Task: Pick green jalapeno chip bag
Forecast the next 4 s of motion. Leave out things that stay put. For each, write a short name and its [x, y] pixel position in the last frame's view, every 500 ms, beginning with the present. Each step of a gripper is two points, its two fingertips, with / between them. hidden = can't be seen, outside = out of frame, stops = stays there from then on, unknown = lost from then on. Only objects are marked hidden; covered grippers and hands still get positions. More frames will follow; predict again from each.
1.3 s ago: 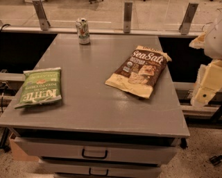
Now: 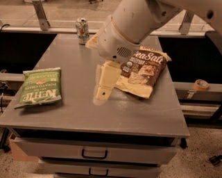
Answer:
green jalapeno chip bag: [41, 87] [41, 87] [41, 87] [41, 87] [40, 87] [39, 86] [38, 86] [40, 74] [44, 47]
robot gripper: [98, 103]/[86, 46] [92, 102]/[83, 46] [75, 100]/[71, 47] [62, 103]/[64, 56] [52, 102]/[56, 66] [43, 100]/[47, 77] [35, 97]/[38, 89] [37, 77]/[39, 71] [41, 48]/[43, 41]

